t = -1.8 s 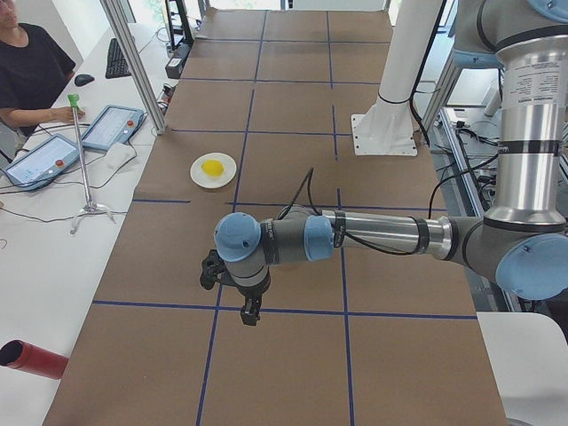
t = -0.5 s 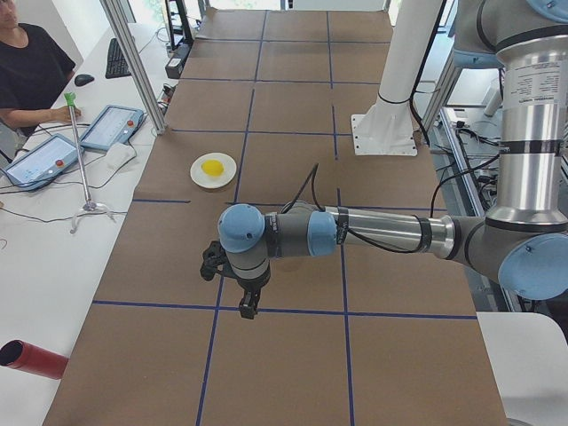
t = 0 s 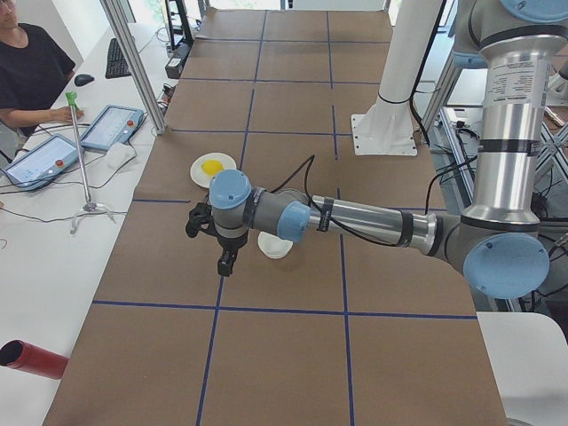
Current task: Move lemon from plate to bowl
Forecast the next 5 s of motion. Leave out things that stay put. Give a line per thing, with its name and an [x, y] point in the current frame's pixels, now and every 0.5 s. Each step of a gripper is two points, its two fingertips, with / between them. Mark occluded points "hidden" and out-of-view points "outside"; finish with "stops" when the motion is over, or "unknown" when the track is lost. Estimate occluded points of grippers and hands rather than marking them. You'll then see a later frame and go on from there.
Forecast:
yellow lemon: [212, 168] [212, 168] [212, 168] [212, 168] [212, 168] [212, 168] [212, 168] [215, 173] [220, 185] [237, 202] [262, 224]
robot's left gripper: [228, 272]/[239, 244] [216, 214]/[227, 192] [213, 167]/[223, 148] [206, 166]/[216, 150] [200, 170]/[209, 154] [205, 173]/[214, 158] [207, 177]/[215, 162] [206, 175]/[212, 164] [210, 186]/[216, 173] [234, 219]/[239, 205] [263, 239]/[268, 224]

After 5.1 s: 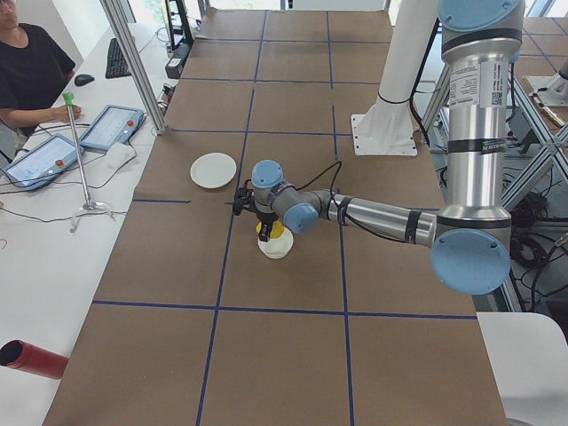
yellow lemon: [270, 230] [272, 234] [274, 238] [276, 241] [276, 243] hidden hidden hidden hidden hidden hidden
robot's left gripper: [266, 239]/[271, 224] [268, 241]/[272, 226] [268, 246]/[272, 231] [268, 249]/[274, 228] [266, 264]/[275, 241] [246, 299]/[258, 273] [229, 324]/[237, 291] [237, 335]/[244, 300] [239, 329]/[245, 295] [237, 326]/[244, 292] [236, 324]/[244, 291]

